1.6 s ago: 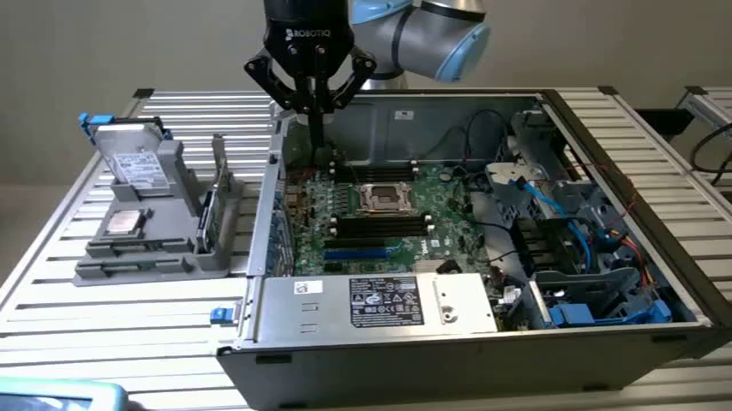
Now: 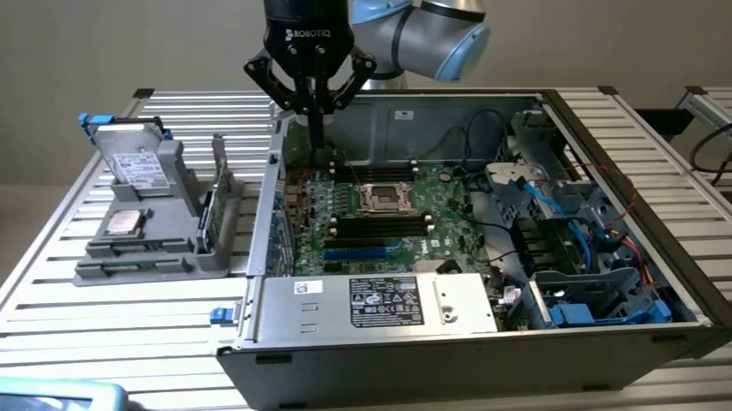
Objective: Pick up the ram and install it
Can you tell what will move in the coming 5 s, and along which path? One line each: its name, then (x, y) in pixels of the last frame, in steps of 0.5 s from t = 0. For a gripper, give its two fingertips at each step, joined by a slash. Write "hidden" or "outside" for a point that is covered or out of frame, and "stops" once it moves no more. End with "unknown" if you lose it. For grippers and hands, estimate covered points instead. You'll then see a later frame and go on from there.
gripper: (320, 143)/(319, 143) (308, 142)/(307, 142) (288, 141)/(287, 141) (269, 139)/(269, 139) (248, 139)/(248, 139) (229, 141)/(228, 141) (219, 143)/(218, 143) (204, 145)/(203, 145) (186, 140)/(186, 140) (169, 138)/(168, 138) (151, 141)/(150, 141)

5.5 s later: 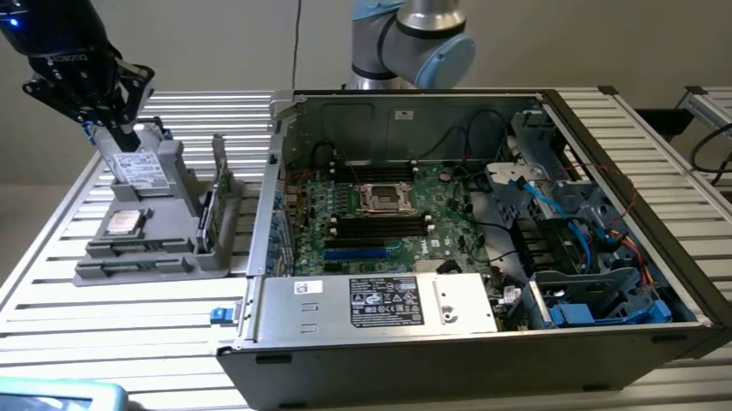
gripper: (133, 146)/(133, 146) (116, 153)/(115, 153) (108, 165)/(108, 165) (104, 178)/(104, 178) (100, 188)/(100, 188) (101, 188)/(100, 188) (101, 188)/(100, 188) (101, 188)/(100, 188) (105, 189)/(96, 189) (111, 189)/(88, 190) (112, 189)/(89, 191)

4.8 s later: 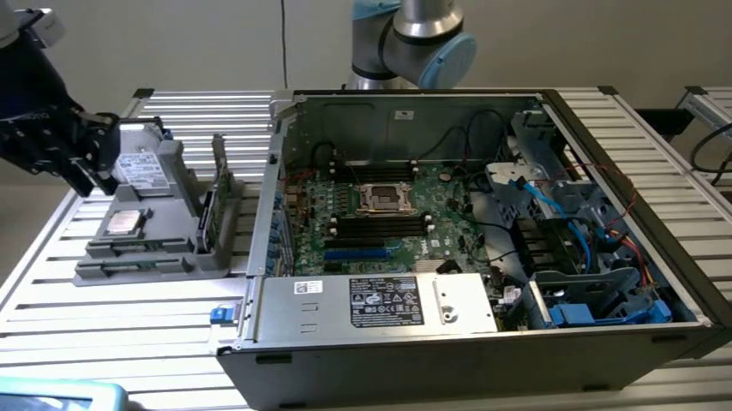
gripper: (112, 189)/(88, 191) (113, 189)/(89, 192) (113, 190)/(89, 194) (112, 190)/(87, 196) (108, 191)/(83, 198) (105, 193)/(79, 200) (101, 194)/(76, 202) (100, 195)/(75, 204) stops

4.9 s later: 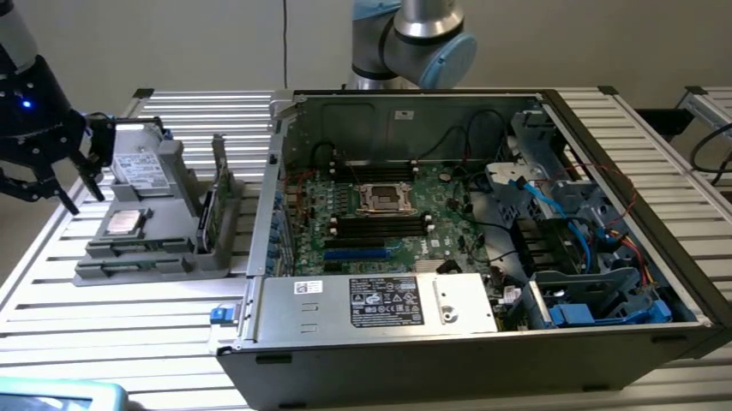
gripper: (96, 197)/(73, 209) (95, 198)/(73, 211) (94, 200)/(73, 213) (94, 202)/(74, 216) (94, 204)/(76, 219) (94, 207)/(78, 222) (96, 209)/(82, 225) (97, 212)/(86, 228) (100, 215)/(90, 231) (102, 219)/(94, 234) (104, 222)/(99, 237)

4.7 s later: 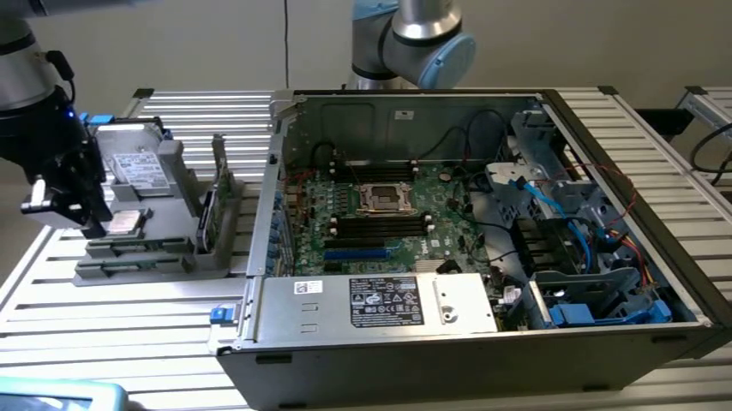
gripper: (103, 220)/(96, 235) (105, 224)/(101, 239) (108, 229)/(105, 244) (110, 237)/(107, 253) (113, 238)/(109, 254) (116, 238)/(111, 254) (119, 239)/(114, 256) (122, 245)/(115, 261) (124, 251)/(117, 267) (127, 255)/(119, 272) (129, 257)/(121, 274)

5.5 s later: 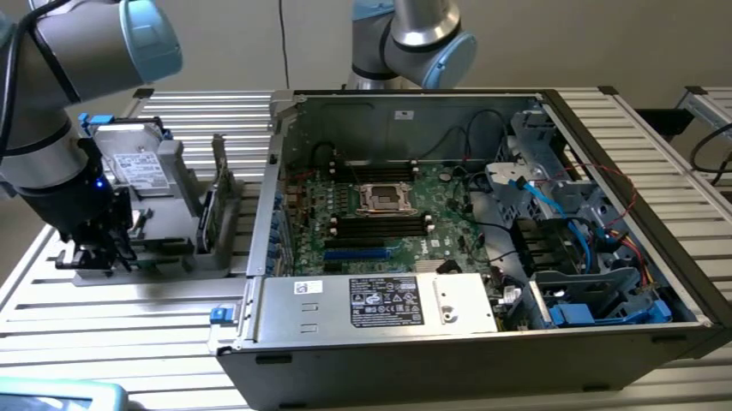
green RAM stick: (132, 267) (130, 269) (128, 270) (122, 265) (114, 259) (105, 251) (94, 241) (82, 231) (72, 222) (62, 213) (52, 204)
gripper: (128, 259)/(122, 272) (127, 263)/(124, 270) (126, 267)/(125, 269) (121, 265)/(120, 267) (110, 257)/(109, 259) (99, 248)/(99, 249) (89, 237)/(88, 238) (78, 226)/(77, 227) (68, 217)/(67, 218) (56, 208)/(55, 209) (43, 198)/(42, 199)

